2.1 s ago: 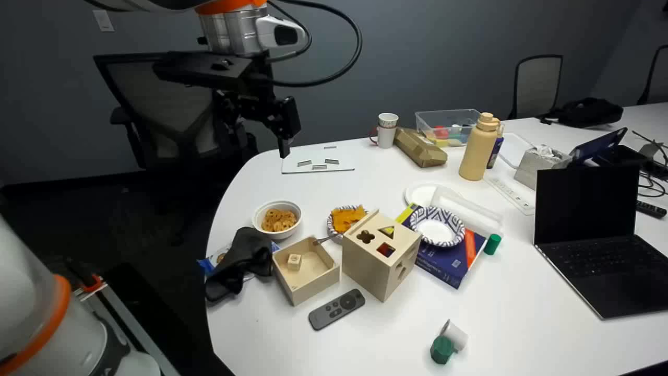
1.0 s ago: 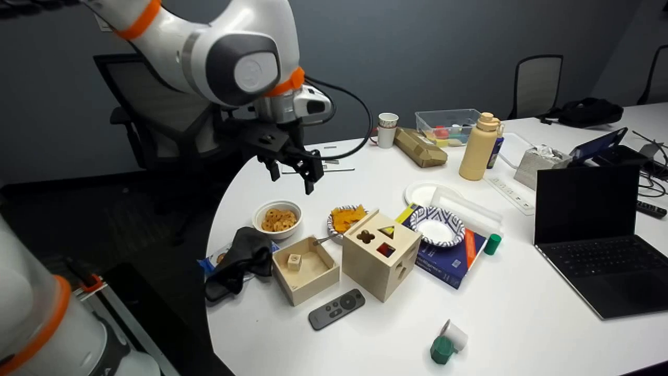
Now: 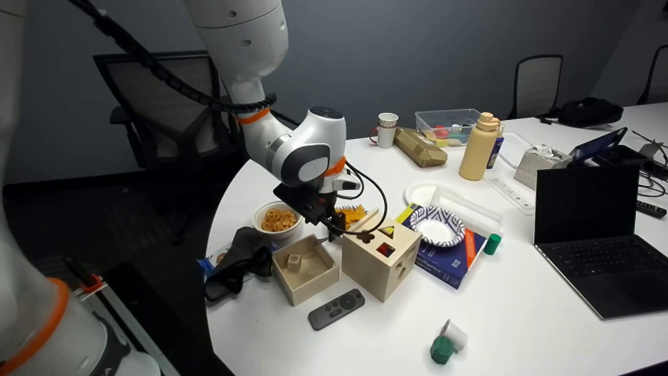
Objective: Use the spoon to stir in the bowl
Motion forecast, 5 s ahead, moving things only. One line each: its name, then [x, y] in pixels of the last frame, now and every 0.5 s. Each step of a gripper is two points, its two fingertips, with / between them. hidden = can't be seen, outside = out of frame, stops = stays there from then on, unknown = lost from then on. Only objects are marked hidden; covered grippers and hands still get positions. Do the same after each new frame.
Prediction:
metal spoon: [338, 236] [338, 236] [334, 232] [335, 228] [331, 222] [325, 219] [323, 216] [325, 205] [325, 205] [330, 208] [334, 208]
patterned paper bowl with orange chips: [349, 223] [349, 223] [348, 221] [349, 219] [349, 218] [348, 217] [348, 214] [348, 214] [347, 211] [353, 212] [356, 212]
gripper: [331, 239]/[309, 223] [328, 244]/[313, 231] [321, 239]/[318, 236] [321, 236]/[320, 235] [322, 229]/[322, 228] [310, 225]/[309, 225] [310, 222]/[310, 221] [312, 211]/[311, 210] [311, 209]/[310, 208] [317, 216]/[316, 215] [326, 213]/[326, 213]

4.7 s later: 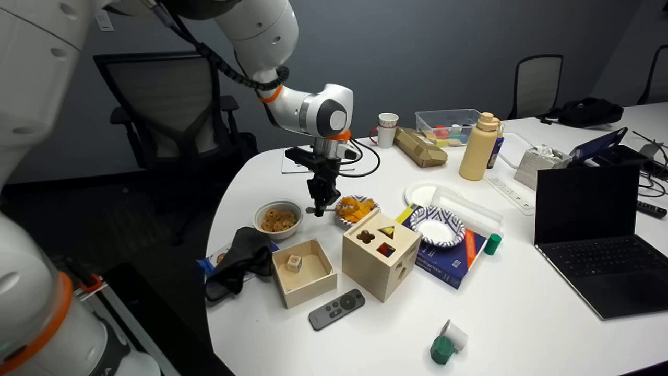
metal spoon: [333, 210] [335, 207] [337, 205] [332, 210] [327, 216] [328, 214] [322, 213] [311, 214] [317, 217] [320, 214] [314, 213]
patterned paper bowl with orange chips: [356, 213] [356, 212] [357, 211] [352, 218] [348, 226] [347, 224] [344, 221] [338, 223] [336, 226] [333, 221] [326, 223]
gripper: [320, 216]/[319, 215] [328, 212]/[327, 212] [324, 212]/[323, 212] [315, 214]/[314, 213] [313, 217]/[313, 217] [316, 216]/[316, 215] [309, 212]/[308, 211] [299, 213]/[298, 213] [310, 218]/[309, 217] [312, 214]/[312, 213] [304, 214]/[303, 213]

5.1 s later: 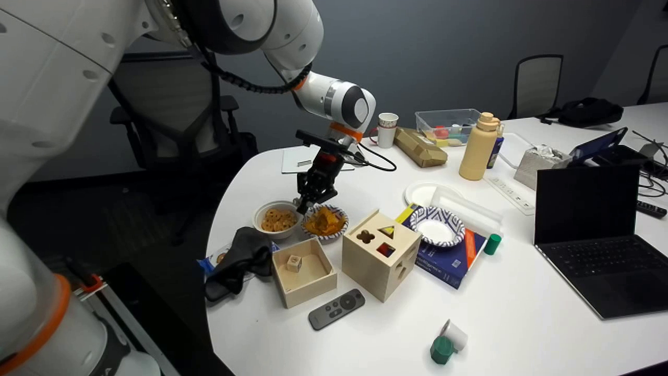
metal spoon: [313, 213] [312, 216] [323, 215] [322, 213] [314, 212] [310, 215] [321, 216] [331, 212] stops
patterned paper bowl with orange chips: [325, 223] [326, 229] [335, 229] [333, 229] [327, 231] [326, 231] [335, 227] [344, 218] [340, 215] [338, 224] [340, 230]
gripper: [303, 214]/[302, 214] [302, 217]/[301, 216] [317, 217]/[316, 217] [314, 213]/[314, 213] [307, 211]/[306, 211] [302, 217]/[301, 216] [311, 216]/[311, 216] [324, 214]/[323, 213] [320, 211]/[319, 210] [313, 217]/[313, 216] [316, 215]/[316, 215]

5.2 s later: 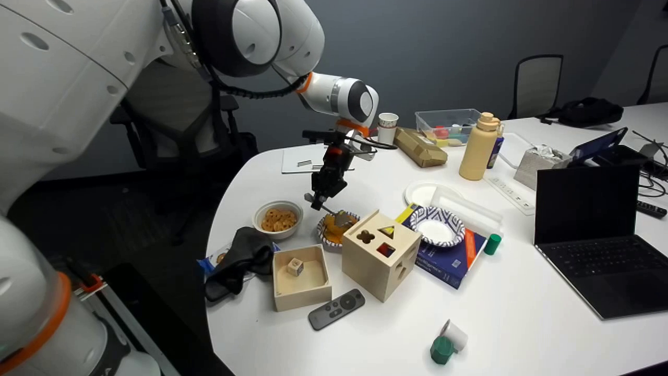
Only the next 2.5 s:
metal spoon: [328, 210] [342, 196] [328, 211] [312, 228] [312, 233] [316, 236]
gripper: [317, 210]/[316, 209] [329, 200]/[328, 200] [328, 208]/[327, 207] [298, 234]/[297, 234] [296, 244]/[296, 244] [305, 244]/[304, 244]

